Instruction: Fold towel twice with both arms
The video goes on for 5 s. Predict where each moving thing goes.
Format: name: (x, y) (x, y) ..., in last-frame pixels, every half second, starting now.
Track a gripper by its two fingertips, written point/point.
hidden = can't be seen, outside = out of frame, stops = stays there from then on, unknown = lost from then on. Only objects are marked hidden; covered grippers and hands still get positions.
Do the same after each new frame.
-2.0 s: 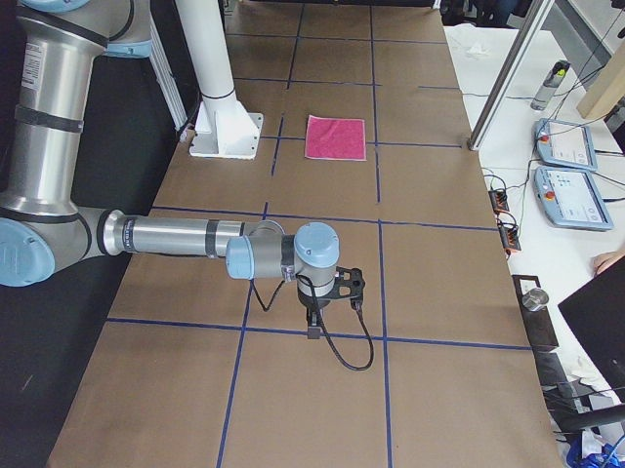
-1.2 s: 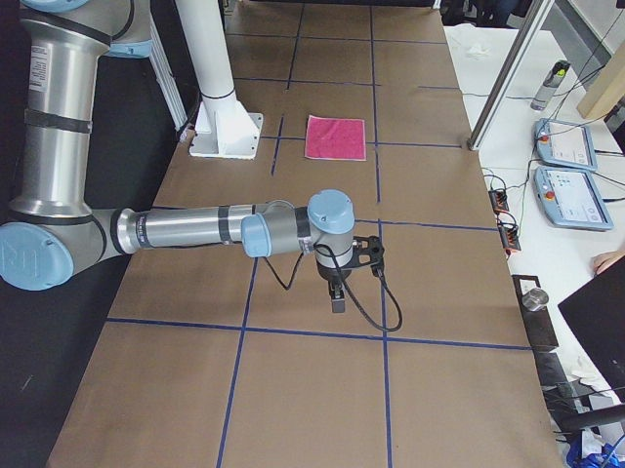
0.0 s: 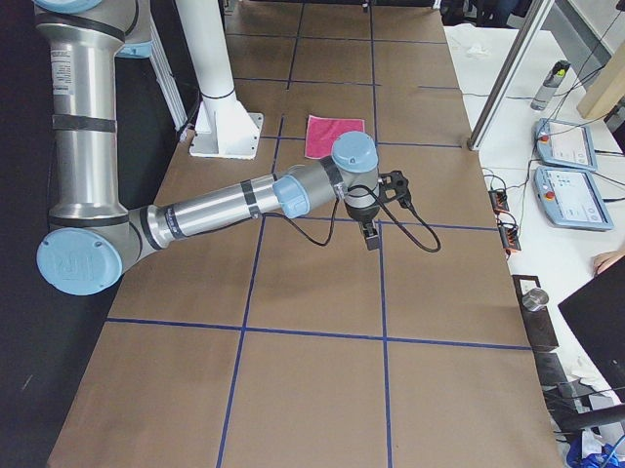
robot's left gripper: (372, 6)/(366, 14) (355, 41)/(352, 49) (331, 75)/(332, 83) (320, 98)/(322, 104) (318, 108)/(321, 114) (311, 113)/(313, 119) stops
robot's right gripper: (362, 216)/(371, 245) (350, 178)/(353, 204) (338, 158)/(335, 179) (323, 145)/(317, 160) (316, 140)/(310, 152) (315, 138)/(309, 151) (315, 138)/(308, 151) (312, 142)/(306, 154) (312, 148)/(306, 157) stops

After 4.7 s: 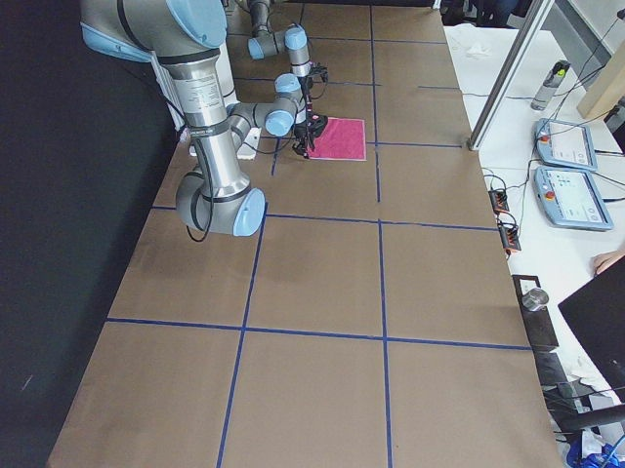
pink and grey towel: (336, 138) (336, 138) (336, 138) (335, 137) (330, 131) (326, 126) (328, 131) (330, 136) (332, 137) stops
robot's left gripper: (310, 117)/(310, 117) (310, 117)/(310, 117) (310, 117)/(310, 117) (310, 117)/(310, 117) (306, 110)/(306, 110) (301, 97)/(301, 97) (309, 102)/(309, 102) (324, 108)/(324, 108) (329, 110)/(329, 110) (341, 110)/(341, 111) (356, 99)/(359, 110)
robot's right gripper: (312, 149)/(307, 158) (310, 152)/(305, 160) (310, 153)/(306, 160) (309, 155)/(309, 155) (309, 141)/(309, 141) (305, 130)/(305, 130) (309, 139)/(309, 139) (326, 141)/(326, 141) (338, 143)/(338, 143) (352, 146)/(349, 150) (369, 141)/(361, 156)

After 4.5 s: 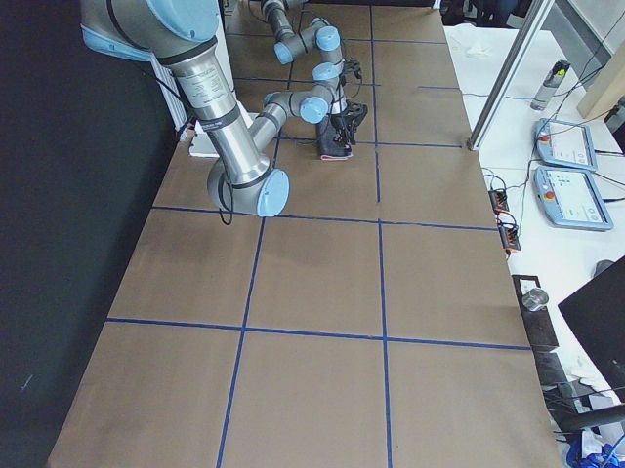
robot's left gripper: (343, 110)/(343, 111) (355, 99)/(358, 110) (346, 102)/(347, 113) (331, 110)/(334, 118) (323, 117)/(325, 123) (321, 118)/(323, 123) (322, 121)/(322, 122) (321, 120)/(321, 121) (323, 126)/(323, 126) (332, 141)/(332, 142) (336, 149)/(336, 149)
robot's right gripper: (353, 146)/(350, 151) (370, 141)/(362, 156) (372, 145)/(368, 162) (373, 157)/(373, 177) (371, 162)/(372, 182) (371, 162)/(372, 182) (371, 162)/(372, 182) (371, 162)/(372, 182) (372, 165)/(373, 185) stops

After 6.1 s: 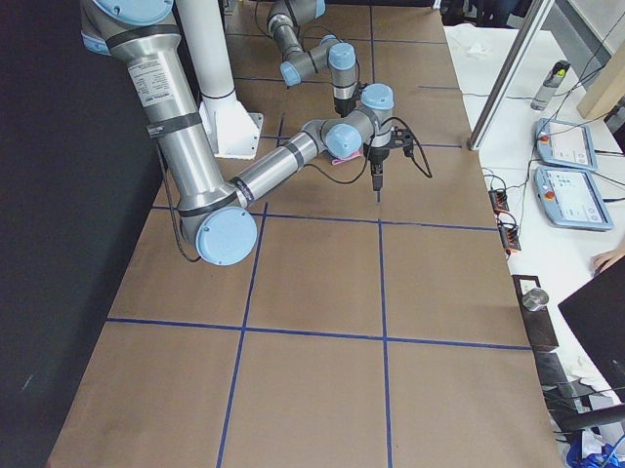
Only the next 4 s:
robot's left gripper: (347, 129)/(349, 143) (354, 88)/(351, 101) (364, 41)/(357, 51) (366, 3)/(359, 11) outside/(344, 4) outside/(335, 1) stops
robot's right gripper: (375, 169)/(377, 190) (377, 193)/(382, 216) (362, 244)/(371, 271) (332, 289)/(338, 321) (311, 311)/(312, 345) (309, 313)/(310, 347) (306, 316)/(307, 351) stops

